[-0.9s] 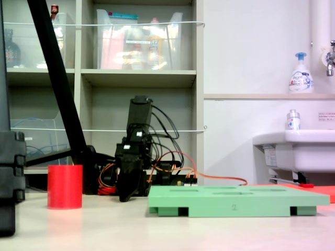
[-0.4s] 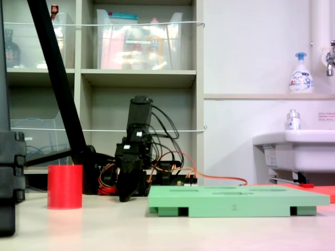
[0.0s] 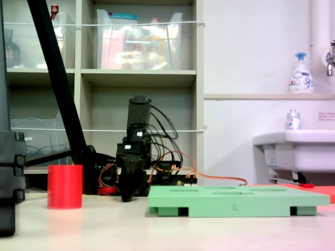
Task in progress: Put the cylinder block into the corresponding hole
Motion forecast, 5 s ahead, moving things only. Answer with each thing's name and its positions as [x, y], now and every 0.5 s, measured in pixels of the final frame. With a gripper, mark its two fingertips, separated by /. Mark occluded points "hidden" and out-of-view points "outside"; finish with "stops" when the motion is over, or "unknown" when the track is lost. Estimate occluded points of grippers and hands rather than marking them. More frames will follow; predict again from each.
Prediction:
red cylinder block: [65, 187] [65, 187] [65, 187] [65, 187] [65, 187] [65, 187] [65, 187] [67, 188] [79, 160] [128, 131] [171, 132]
black robot gripper: [128, 201]/[124, 201] [111, 152]/[106, 150] [87, 149]/[84, 147] [94, 162]/[70, 159] [89, 173]/[60, 170] [77, 181]/[53, 178] [75, 182]/[53, 181] [77, 182]/[54, 182] [89, 154]/[60, 156] [144, 126]/[109, 127] [190, 128]/[155, 127]

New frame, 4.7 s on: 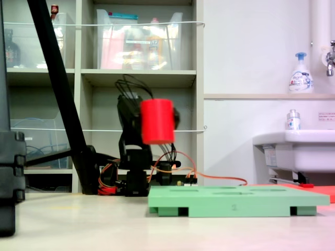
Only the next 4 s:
red cylinder block: [158, 121] [180, 138] [202, 155] [220, 170] [220, 175] [219, 180] [218, 184] stops
black robot gripper: [177, 117]/[140, 117] [199, 135]/[166, 134] [221, 152]/[191, 151] [236, 165]/[210, 165] [224, 162]/[206, 163] [212, 159]/[202, 161] [191, 157]/[187, 160] [133, 163]/[129, 163] [127, 194]/[123, 194]

